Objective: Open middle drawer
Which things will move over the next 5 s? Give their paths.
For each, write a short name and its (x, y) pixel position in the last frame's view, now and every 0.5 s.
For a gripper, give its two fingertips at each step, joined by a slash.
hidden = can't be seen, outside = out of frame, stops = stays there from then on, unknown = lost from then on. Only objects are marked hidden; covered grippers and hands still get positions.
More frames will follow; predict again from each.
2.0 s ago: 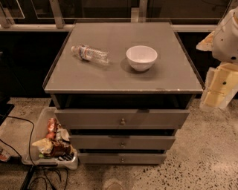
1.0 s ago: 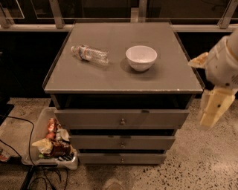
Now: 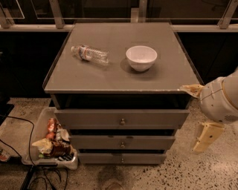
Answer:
robot gripper: (180, 88)/(196, 152) (169, 102)/(183, 160) (164, 110)/(177, 165) (162, 117)/(173, 169) (160, 120)/(171, 171) (161, 123)/(170, 173) (160, 133)/(164, 179) (159, 138)/(160, 181) (157, 139)/(157, 180) (155, 137)/(153, 177) (152, 135)/(149, 174)

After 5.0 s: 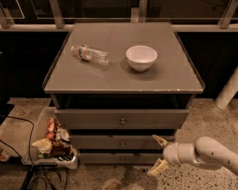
robot gripper: (152, 135)/(149, 174) (153, 130)/(146, 167) (154, 128)/(145, 163) (156, 128)/(146, 162) (159, 124)/(148, 157) (161, 121)/(150, 153) (159, 121)/(149, 153) (157, 126)/(148, 157) (154, 129)/(147, 154) (150, 132)/(146, 149) (147, 134)/(145, 144)

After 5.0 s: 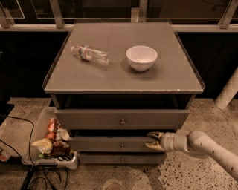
gray drawer with metal knob: (122, 142) (121, 144) (121, 146) (121, 146) (121, 146) (121, 146) (121, 146) (121, 148) (121, 148) stops
robot gripper: (147, 134)/(145, 144) (148, 137)/(146, 147) (148, 140)/(146, 150) (148, 140)/(146, 151) (148, 141)/(146, 151) (149, 139)/(146, 156) (151, 137)/(145, 161) (149, 144)/(147, 155) (148, 147)/(147, 157) (149, 151)/(148, 161) (149, 151)/(148, 161)

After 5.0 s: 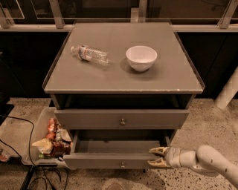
gray drawer with metal knob: (121, 150) (121, 150) (121, 150) (121, 151) (121, 154) stops
robot gripper: (149, 151)/(148, 161) (150, 148)/(148, 162) (153, 144)/(149, 172) (155, 148)/(150, 178) (151, 159)/(149, 170) (151, 160)/(150, 171) (151, 162)/(150, 173) (151, 162)/(151, 173) (151, 162)/(151, 173) (154, 155)/(154, 186) (156, 154)/(157, 189)

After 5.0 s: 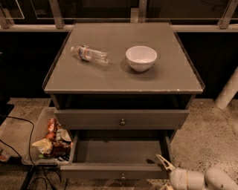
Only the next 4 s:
robot gripper: (156, 154)/(157, 189) (152, 162)/(152, 180) (151, 165)/(151, 175) (151, 165)/(151, 172) (152, 166)/(152, 173) (152, 167)/(152, 175) (153, 169)/(153, 176) (153, 168)/(153, 179) (152, 167)/(153, 189)

